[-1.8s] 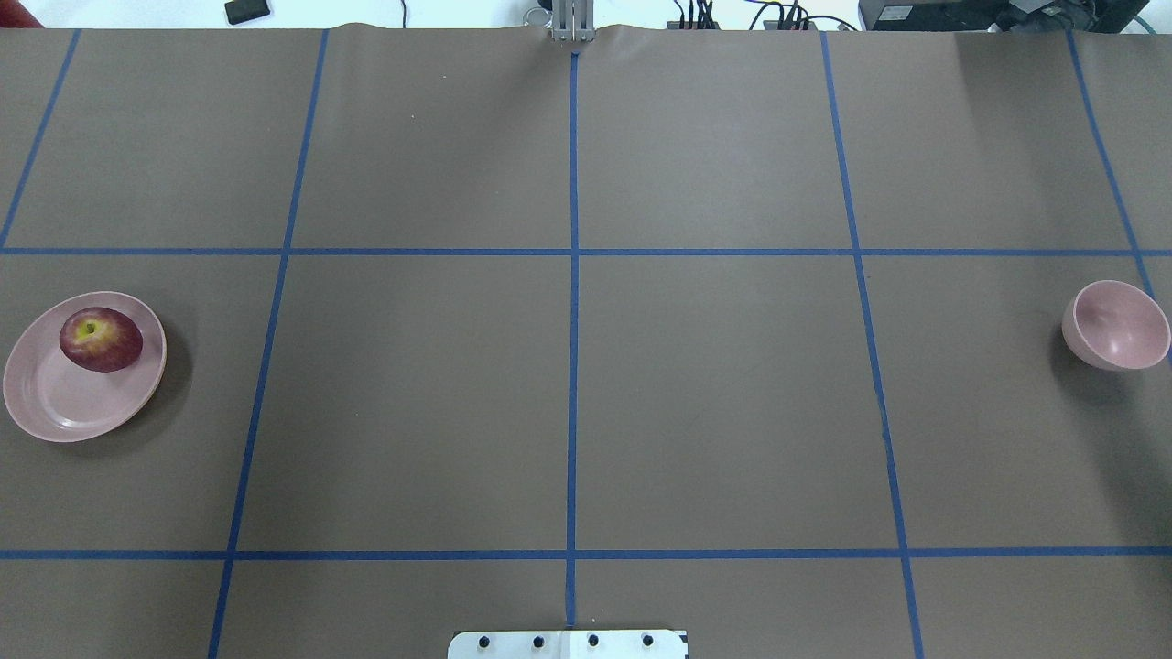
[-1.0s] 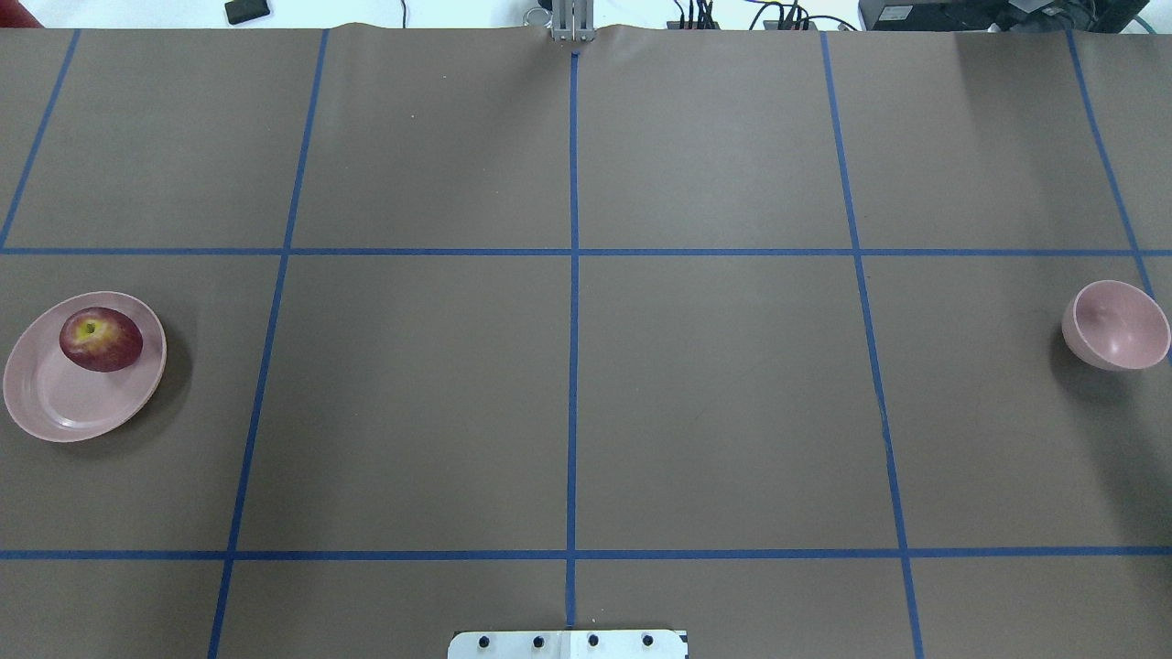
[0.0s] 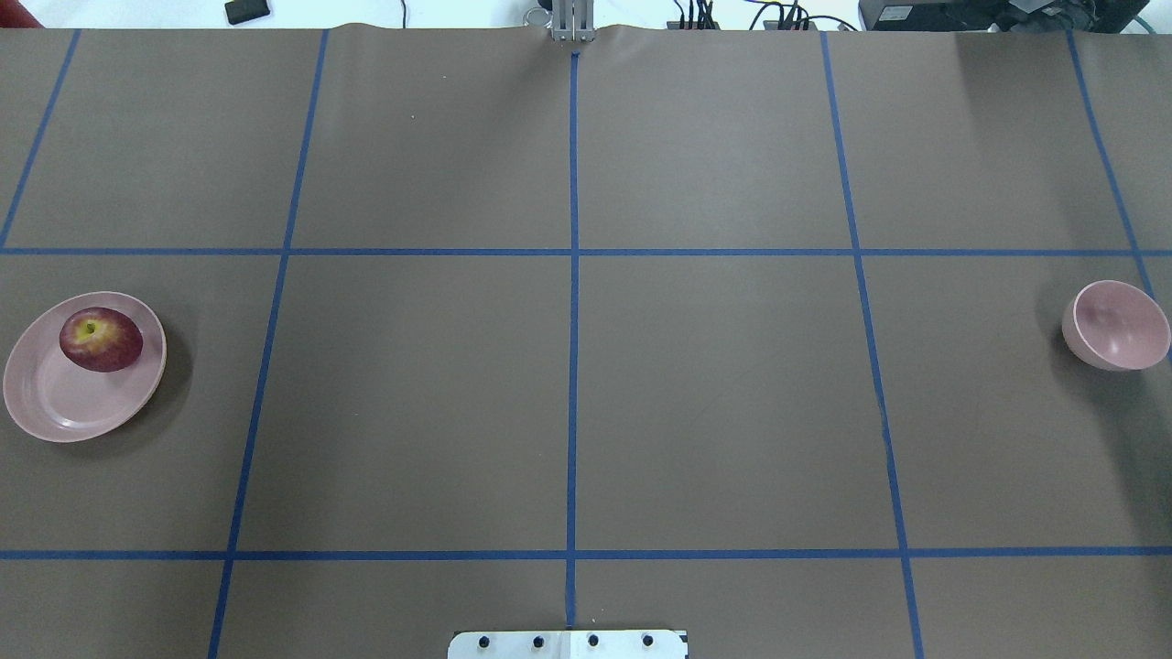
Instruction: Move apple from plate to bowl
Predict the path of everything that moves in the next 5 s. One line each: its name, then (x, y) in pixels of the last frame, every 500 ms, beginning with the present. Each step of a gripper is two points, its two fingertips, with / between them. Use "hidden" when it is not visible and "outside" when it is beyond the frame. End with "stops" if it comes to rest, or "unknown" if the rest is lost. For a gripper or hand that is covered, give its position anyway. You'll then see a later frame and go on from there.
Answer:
small pink bowl: (1115, 326) (1115, 326) (1115, 326) (1117, 331) (1087, 307) (981, 248) (835, 232) (744, 243) (717, 255) (699, 262) (634, 274)
robot's left gripper: outside outside outside outside outside outside/(55, 320) (39, 314)/(106, 327) (70, 321)/(137, 334) (64, 320)/(130, 336) (67, 326)/(133, 340) (82, 335)/(140, 345)
robot's right gripper: outside (1155, 333)/outside (1146, 340)/outside (1149, 337)/(1170, 332) (1126, 304)/(1128, 304) (1018, 245)/(1020, 245) (869, 238)/(871, 238) (777, 253)/(780, 254) (762, 264)/(765, 264) (757, 267)/(760, 268) (684, 283)/(687, 284)

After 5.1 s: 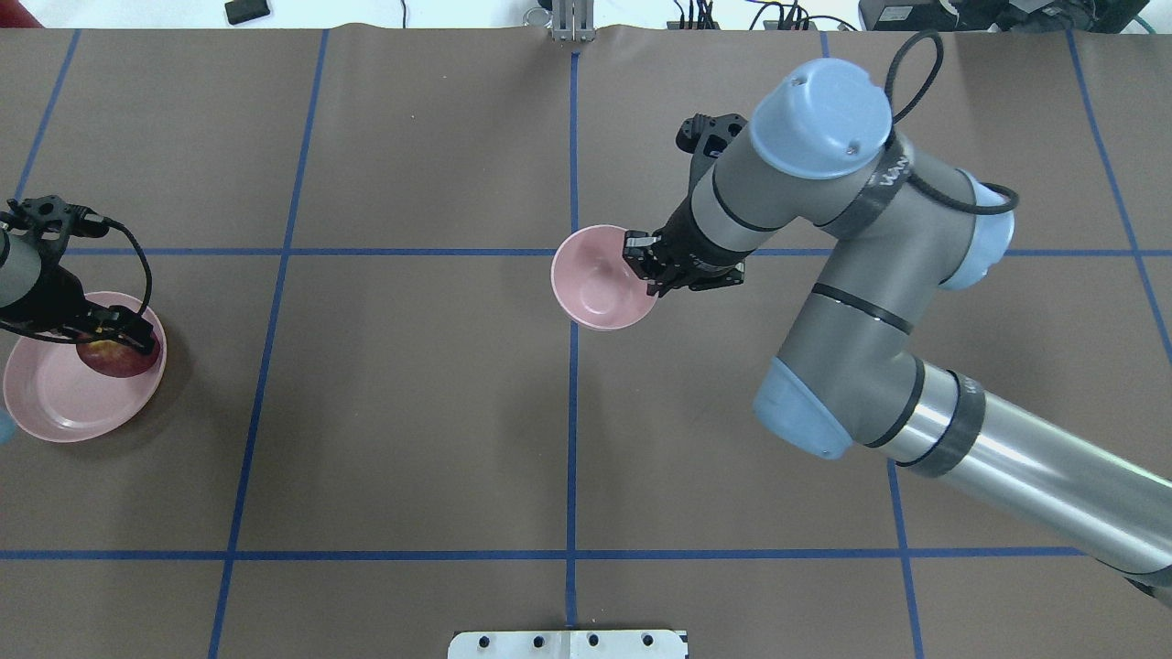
red apple: (117, 346) (181, 313) (303, 260) (421, 268) (501, 265) (548, 269) (567, 283) (571, 297) (569, 304) stops
small pink bowl: (604, 278) (561, 288) (566, 301) (571, 306) stops
robot's left gripper: (94, 338)/(148, 347) (154, 305)/(210, 308) (280, 258)/(340, 251) (407, 272)/(468, 259) (470, 266)/(530, 252) (524, 273)/(582, 261) (540, 281)/(596, 271) (544, 299)/(600, 288) (541, 300)/(600, 289) (538, 293)/(605, 279) (364, 288)/(433, 278)
robot's right gripper: (655, 288)/(658, 289) (608, 301)/(611, 301) (612, 312)/(615, 313) (602, 314)/(632, 321) (679, 283)/(747, 300) (791, 279)/(859, 290) (796, 279)/(865, 289) (795, 279)/(864, 290) (797, 279)/(866, 290) (803, 275)/(872, 286) (909, 251)/(978, 257)

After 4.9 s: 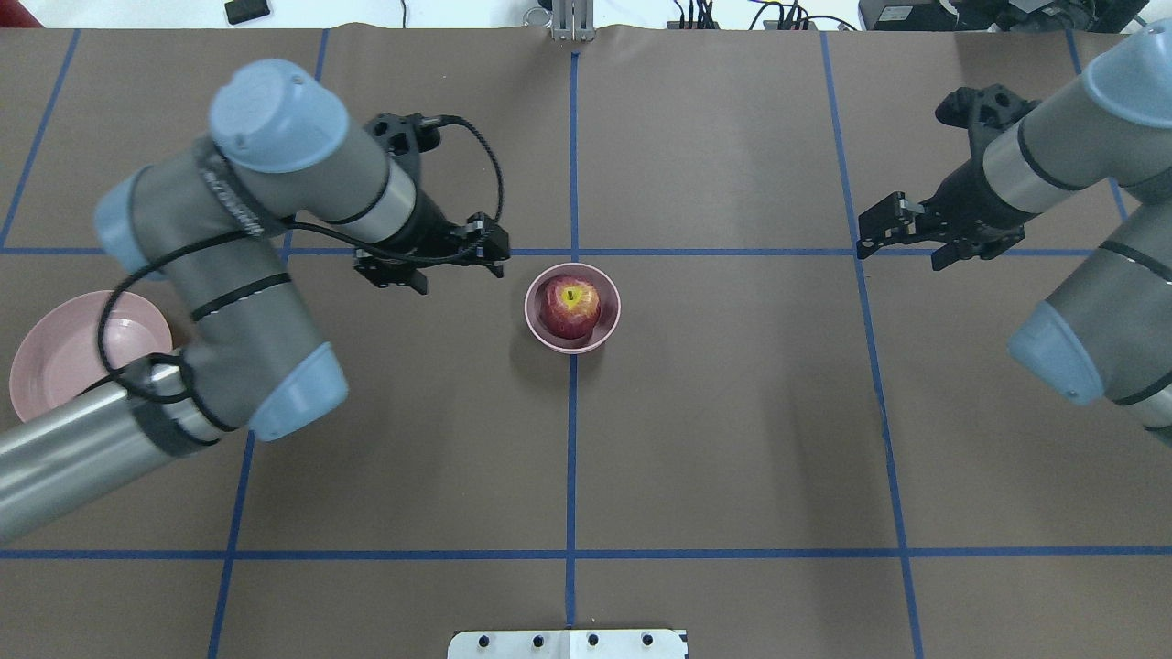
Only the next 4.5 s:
robot's left gripper: (431, 286)/(499, 272) (144, 278)/(213, 284) outside outside outside outside outside outside outside outside
robot's right gripper: (866, 254)/(935, 263) (1046, 254)/(1114, 251) (1158, 272)/outside outside (1170, 274)/outside (1170, 275)/outside outside (1170, 273)/outside (1165, 265)/outside (1167, 264)/outside

